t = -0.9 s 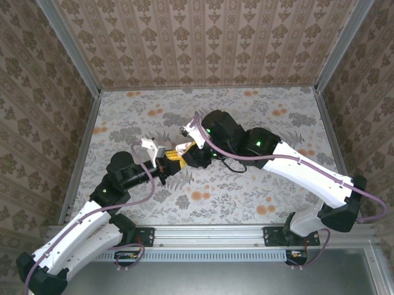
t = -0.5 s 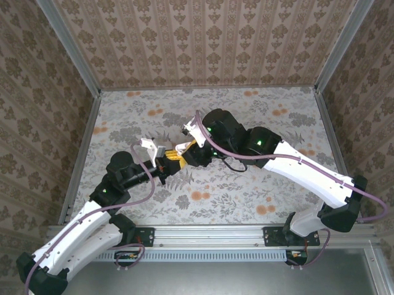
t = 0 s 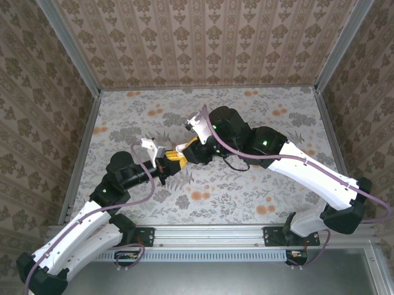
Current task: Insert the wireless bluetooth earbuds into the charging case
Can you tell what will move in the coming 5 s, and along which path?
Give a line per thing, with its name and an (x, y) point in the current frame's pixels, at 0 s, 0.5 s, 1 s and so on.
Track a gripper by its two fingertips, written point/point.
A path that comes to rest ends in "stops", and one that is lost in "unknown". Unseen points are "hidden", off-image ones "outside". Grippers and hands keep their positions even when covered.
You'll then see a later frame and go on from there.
white earbud charging case: (186, 152) (186, 152) (186, 152) (185, 151) (186, 151) (188, 154) (192, 155) (195, 156) (193, 153) (197, 155) (207, 162)
robot's left gripper: (184, 156)/(185, 157) (184, 156)/(185, 157) (184, 156)/(185, 157) (184, 155)/(185, 157) (184, 155)/(185, 157) (185, 157)/(186, 159) (191, 160)/(192, 162) (193, 158)/(194, 160) (191, 156)/(192, 158) (191, 152)/(192, 153) (214, 168)/(216, 168)
robot's right gripper: (183, 152)/(187, 147) (180, 153)/(180, 152) (180, 156)/(181, 156) (184, 154)/(184, 154) (185, 152)/(185, 152) (192, 141)/(197, 138) (200, 137)/(205, 137) (193, 144)/(195, 144) (192, 149)/(194, 148) (227, 146)/(241, 144) (260, 151)/(284, 152)

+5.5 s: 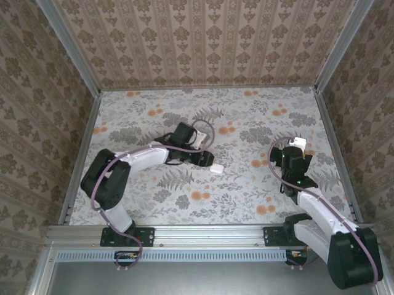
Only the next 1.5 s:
robot's left gripper: (202, 157)/(212, 161) (141, 134)/(161, 138) (121, 142)/(142, 143) (122, 139)/(142, 140)
robot's right gripper: (278, 147)/(301, 153) (272, 139)/(294, 143) (272, 134)/(294, 138) (268, 135)/(289, 138)

